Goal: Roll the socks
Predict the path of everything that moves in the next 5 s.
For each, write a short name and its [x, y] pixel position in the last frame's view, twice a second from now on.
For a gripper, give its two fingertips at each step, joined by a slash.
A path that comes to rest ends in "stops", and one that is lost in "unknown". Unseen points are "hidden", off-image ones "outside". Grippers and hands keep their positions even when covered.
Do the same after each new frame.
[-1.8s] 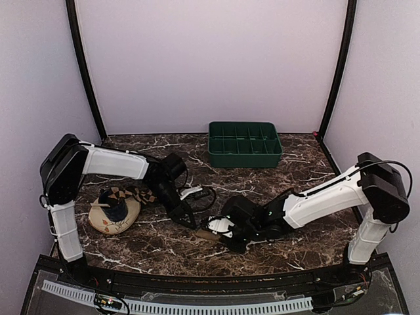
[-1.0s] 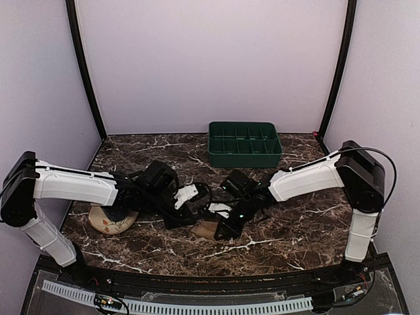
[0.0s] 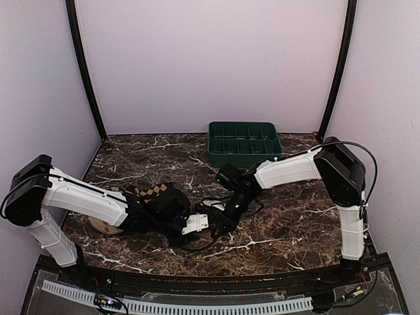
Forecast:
robot's left gripper: [196, 228]/[197, 238] [199, 226]/[199, 237] [201, 229]/[201, 238] [203, 231]/[203, 234] [206, 232]/[207, 234] [207, 233]/[207, 235] [206, 233]/[207, 235] [205, 233]/[205, 234] stops
robot's right gripper: [214, 237]/[214, 237] [214, 237]/[214, 236] [213, 237]/[214, 237] [215, 236]/[216, 235] [224, 226]/[226, 224] [228, 220]/[231, 217] [239, 213]/[244, 209] [231, 224]/[236, 215] [216, 240]/[220, 227] [215, 241]/[217, 227] [215, 235]/[216, 229]

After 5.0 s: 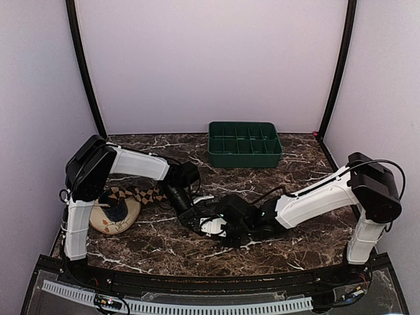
tan sock: hidden [207, 230] [205, 230] [201, 228] [199, 227] [197, 227] [196, 228] [196, 229] hidden hidden [205, 230]
robot's left gripper: [202, 234]/[202, 235] [199, 231]/[200, 232] [194, 219]/[196, 221] [184, 207]/[188, 211] [176, 197]/[182, 202] [184, 206]/[189, 215] [190, 217]/[193, 229] [191, 223]/[192, 236] [192, 225]/[193, 237] [195, 230]/[195, 234] [200, 231]/[200, 235]
robot's right gripper: [215, 235]/[216, 229] [213, 233]/[213, 230] [212, 232]/[212, 230] [208, 231]/[209, 230] [206, 231]/[206, 230] [204, 230]/[205, 229] [204, 231]/[205, 230] [205, 232]/[205, 232] [205, 233]/[206, 233] [206, 233]/[207, 233] [210, 231]/[212, 230]

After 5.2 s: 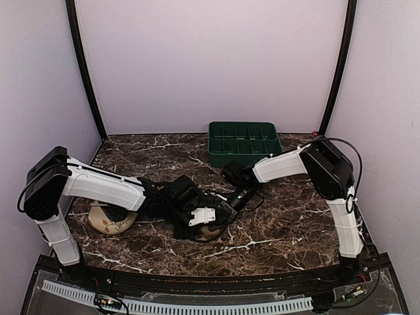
robot's left gripper: [200, 231]/[200, 235] [203, 232]/[203, 235] [201, 231]/[201, 234] [200, 232]/[200, 233] [199, 232]/[199, 233] [198, 234]/[199, 235] [198, 234]/[199, 235] [197, 234]/[197, 235] [195, 232]/[197, 233] [185, 219]/[188, 221] [177, 205]/[181, 208]
robot's right gripper: [211, 229]/[213, 229] [215, 224]/[217, 224] [218, 218]/[221, 216] [227, 211]/[232, 208] [217, 229]/[222, 219] [210, 235]/[214, 221] [206, 240]/[209, 226] [204, 237]/[204, 230] stops

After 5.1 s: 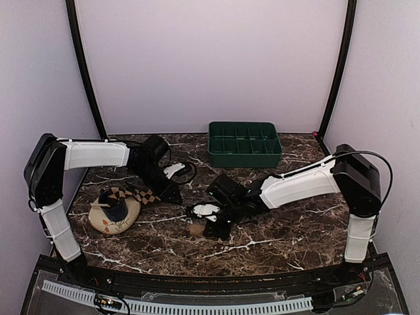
tan sock: [200, 230] [199, 207] [213, 148] [242, 129] [256, 132] [258, 143] [259, 147] [259, 149] stops
robot's left gripper: [177, 200]/[181, 203] [172, 179]/[178, 182] [170, 172]/[177, 176] [173, 165]/[181, 169] [177, 159]/[185, 162] [179, 158]/[187, 161] [179, 158]/[187, 161] [180, 158]/[188, 161] stops
robot's right gripper: [205, 235]/[206, 232] [202, 210]/[204, 208] [217, 145]/[220, 144] [244, 131]/[247, 130] [256, 129]/[259, 129] [257, 140]/[260, 139] [259, 146]/[262, 145] [258, 146]/[261, 146] [258, 153]/[261, 153] [255, 152]/[262, 151] [254, 148]/[264, 147]

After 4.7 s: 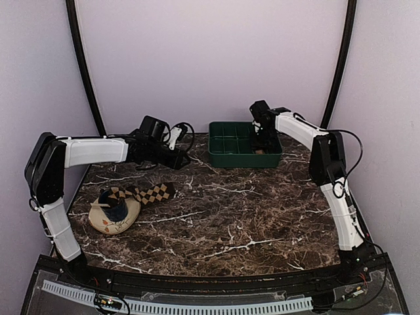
robot's left gripper: [182, 159]/[190, 161] [182, 159]/[190, 162] [182, 158]/[190, 161] [182, 157]/[190, 159] [181, 153]/[190, 156] [159, 141]/[170, 143] [123, 147]/[137, 146] [98, 147]/[116, 141] [91, 154]/[109, 147] [123, 171]/[136, 169] [132, 184]/[146, 192]
robot's right gripper: [254, 148]/[264, 148] [254, 145]/[265, 145] [256, 140]/[262, 140] [256, 145]/[259, 145] [253, 139]/[262, 138] [233, 128]/[245, 125] [178, 180]/[188, 170] [145, 211]/[153, 197] [146, 205]/[154, 191] [184, 190]/[196, 179] [193, 191]/[206, 180]

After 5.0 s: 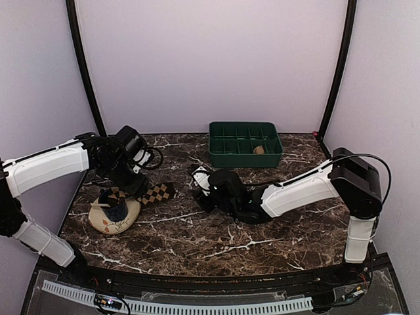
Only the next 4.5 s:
brown argyle sock: [144, 194] [144, 194] [144, 194] [144, 194] [144, 194] [144, 194] [145, 192] [149, 186] [180, 181] [213, 175]
robot's left gripper: [132, 184]/[146, 192] [130, 184]/[142, 197] [127, 185]/[138, 198] [125, 186]/[136, 200] [122, 187]/[132, 201] [126, 191]/[128, 194] [127, 183]/[128, 185] [133, 168]/[134, 169] [172, 152]/[173, 153] [210, 146]/[211, 148]
robot's right gripper: [193, 191]/[206, 180] [195, 189]/[208, 179] [197, 188]/[209, 178] [197, 188]/[210, 178] [200, 187]/[213, 177] [201, 188]/[213, 178] [201, 187]/[214, 177] [205, 181]/[218, 172] [229, 171]/[244, 166] [256, 164]/[272, 163]

